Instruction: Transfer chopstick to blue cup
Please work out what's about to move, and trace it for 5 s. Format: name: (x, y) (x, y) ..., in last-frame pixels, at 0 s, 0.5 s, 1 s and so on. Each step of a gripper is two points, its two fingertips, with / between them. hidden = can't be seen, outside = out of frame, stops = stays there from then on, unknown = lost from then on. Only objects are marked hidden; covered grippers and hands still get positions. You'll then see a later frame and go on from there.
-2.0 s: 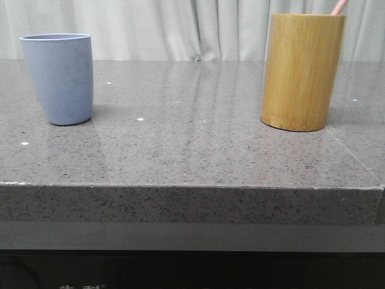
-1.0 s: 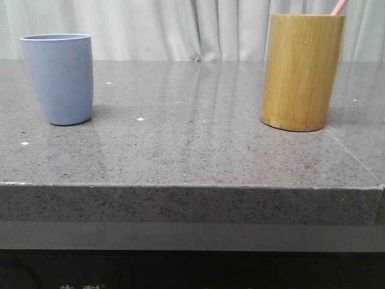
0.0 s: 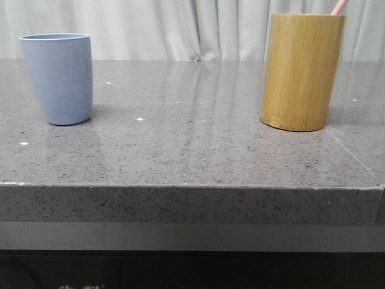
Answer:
blue cup: (61, 78) (61, 78) (61, 78) (61, 78) (61, 78) (61, 78) (73, 73) (132, 50) (193, 46) (198, 58) (203, 71)
black gripper: outside outside outside outside outside outside (87, 60)/(115, 64) (152, 36)/(169, 38) (218, 35)/(228, 34) (220, 26)/(240, 26) (222, 17)/(252, 18)

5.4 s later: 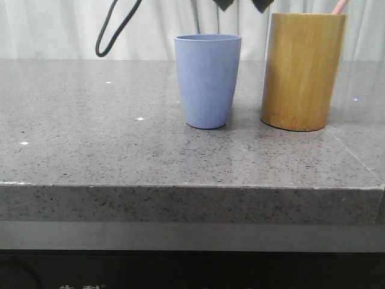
pink chopstick: (322, 35) (322, 35) (322, 35) (322, 35) (322, 35) (322, 35) (322, 35) (313, 27) (302, 17) hidden hidden
bamboo holder: (301, 72) (301, 72) (301, 72) (301, 72) (301, 72) (301, 72) (301, 72) (297, 71) (292, 71) stops

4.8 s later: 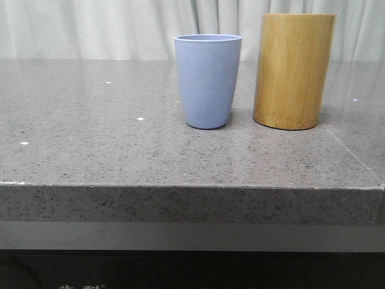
pink chopstick: hidden (226, 19) (225, 23) (225, 27) (228, 30) (235, 33) stops

